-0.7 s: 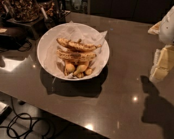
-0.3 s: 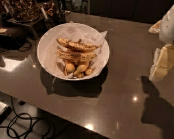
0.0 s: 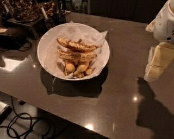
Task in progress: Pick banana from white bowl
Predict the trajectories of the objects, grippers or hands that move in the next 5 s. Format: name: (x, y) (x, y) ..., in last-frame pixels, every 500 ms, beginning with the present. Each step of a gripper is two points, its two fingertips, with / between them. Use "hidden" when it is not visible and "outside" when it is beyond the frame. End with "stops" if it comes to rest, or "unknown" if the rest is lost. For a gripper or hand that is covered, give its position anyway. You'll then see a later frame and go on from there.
robot gripper: (149, 80)/(147, 30) (142, 81)/(141, 29) (131, 86)/(129, 32) (119, 90)/(116, 36) (110, 90)/(107, 36) (95, 79)/(95, 29) (88, 71)/(89, 28) (83, 69)/(85, 30) (80, 70)/(80, 33) (78, 69)/(77, 35) (77, 68)/(77, 37)

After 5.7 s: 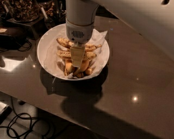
robot gripper: (76, 67)/(76, 40) (77, 66)/(76, 39) (78, 65)/(77, 38) (79, 64)/(79, 37) (79, 65)/(79, 38) (79, 66)/(79, 40) (79, 68)/(79, 43) (80, 65)/(80, 50) (80, 65)/(80, 54) (82, 64)/(83, 53) (84, 64)/(85, 53)

